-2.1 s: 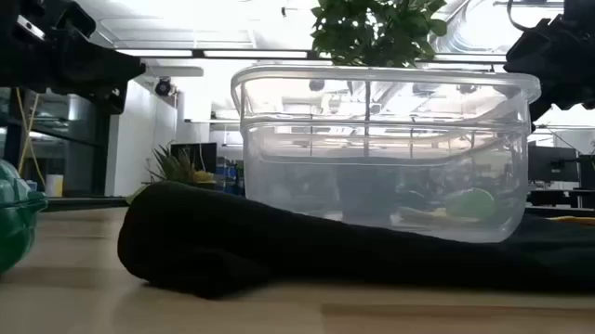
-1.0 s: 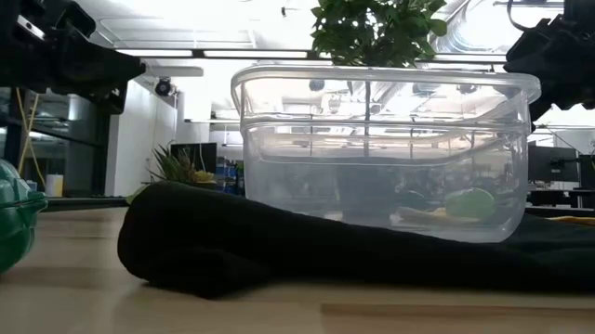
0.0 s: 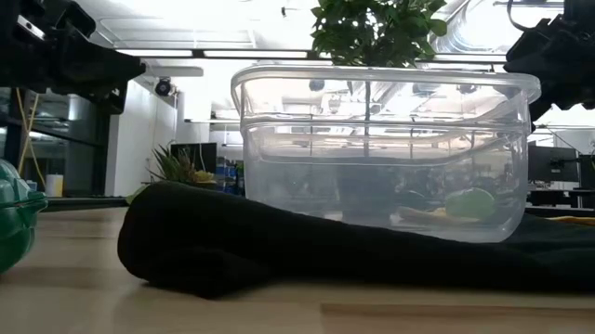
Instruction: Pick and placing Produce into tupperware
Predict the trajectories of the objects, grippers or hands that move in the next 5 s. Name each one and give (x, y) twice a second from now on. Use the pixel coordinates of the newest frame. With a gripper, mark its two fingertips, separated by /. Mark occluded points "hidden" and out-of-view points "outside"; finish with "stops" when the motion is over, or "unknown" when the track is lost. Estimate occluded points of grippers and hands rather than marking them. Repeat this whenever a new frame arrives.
robot's left gripper: (155, 52)/(152, 49) (155, 53)/(152, 49) (157, 50)/(153, 46) (157, 27)/(155, 20) stops
robot's right gripper: (504, 73)/(493, 85) (504, 73)/(493, 85) (488, 60)/(480, 73) (452, 69)/(451, 81) (478, 30)/(476, 40) outside/(513, 7) outside outside (541, 60)/(548, 62) (550, 107)/(557, 110) (532, 108)/(540, 111)

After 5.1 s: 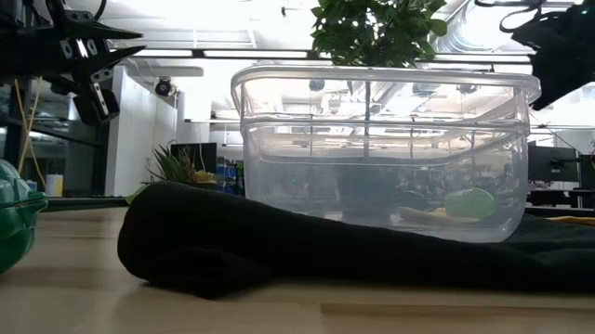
robot's left gripper: (156, 31)/(154, 24) (156, 32)/(154, 25) (156, 42)/(155, 35) (156, 41)/(155, 34) (156, 41)/(155, 34) (156, 42)/(155, 35) (155, 49)/(154, 42) stops
robot's right gripper: (526, 107)/(534, 110) (500, 119)/(507, 121) (482, 135)/(488, 138) (481, 143)/(487, 146) (474, 139)/(480, 143) (455, 135)/(461, 139) (452, 156)/(462, 161) (446, 170)/(458, 175) (446, 186)/(458, 189) (434, 184)/(444, 187) (438, 192)/(449, 194)

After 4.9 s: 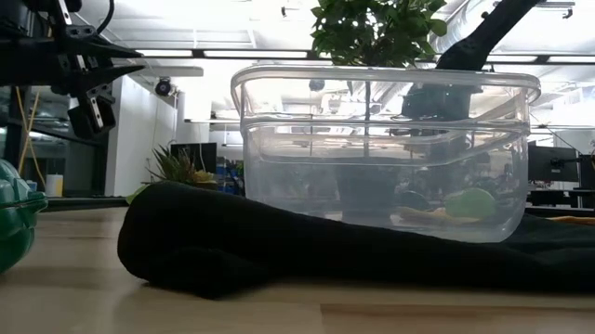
robot's right gripper: (437, 192)/(448, 193) (440, 197)/(450, 198) (438, 197)/(448, 198) (434, 196)/(445, 198) (426, 185)/(437, 186) (434, 186)/(444, 187) (435, 189)/(445, 190) (435, 195)/(445, 196) (438, 200)/(448, 200) (439, 199)/(449, 200) (438, 206)/(448, 206)

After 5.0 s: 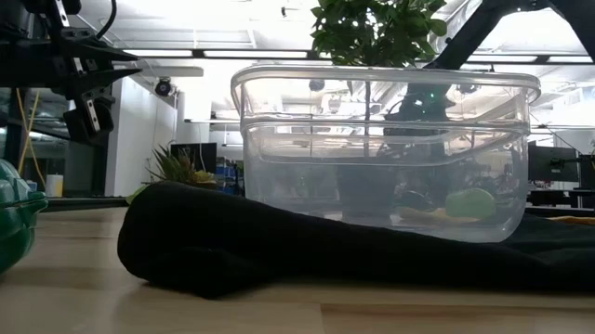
yellow toy banana: (437, 212) (437, 212) (437, 212) (437, 212) (437, 212) (437, 212) (437, 205) (436, 193) (435, 181) (443, 140) (454, 98)
robot's right gripper: (438, 206)/(448, 206) (435, 206)/(445, 206) (435, 206)/(445, 206) (439, 206)/(448, 206) (442, 211)/(452, 211) (442, 213)/(452, 212) (443, 213)/(448, 213) (443, 200)/(447, 200) (433, 174)/(437, 175) (436, 137)/(440, 138) (446, 91)/(450, 93)

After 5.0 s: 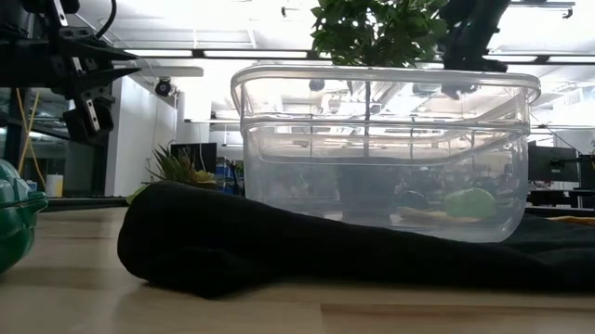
yellow toy banana: (454, 98) (461, 58) (482, 14) hidden hidden hidden hidden hidden hidden hidden hidden
robot's right gripper: (446, 91)/(450, 93) (457, 57)/(461, 60) (478, 13)/(481, 17) outside outside outside outside outside outside outside outside

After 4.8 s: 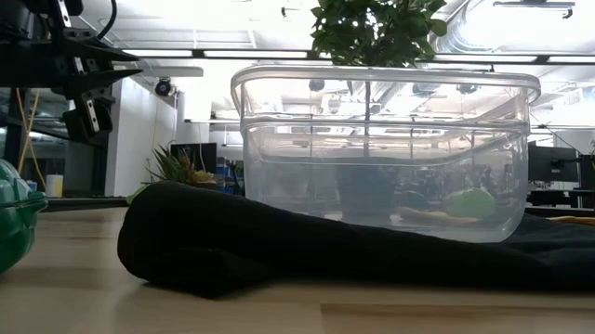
yellow toy banana: hidden hidden hidden hidden (379, 1) (393, 30) (394, 96) (403, 144) (397, 192) (390, 223) (390, 223)
robot's left gripper: (153, 54)/(151, 47) (148, 52)/(146, 45) (148, 52)/(146, 45) (147, 51)/(145, 44) (146, 50)/(144, 42) (148, 52)/(146, 44) (148, 52)/(146, 44) (148, 52)/(146, 45) (148, 52)/(146, 45) (147, 52)/(145, 44) (141, 44)/(138, 36)
robot's right gripper: outside outside outside outside outside/(363, 8) (376, 22)/(378, 33) (367, 97)/(369, 105) (378, 145)/(381, 150) (363, 144)/(370, 154) (348, 73)/(358, 84) (438, 75)/(446, 80)

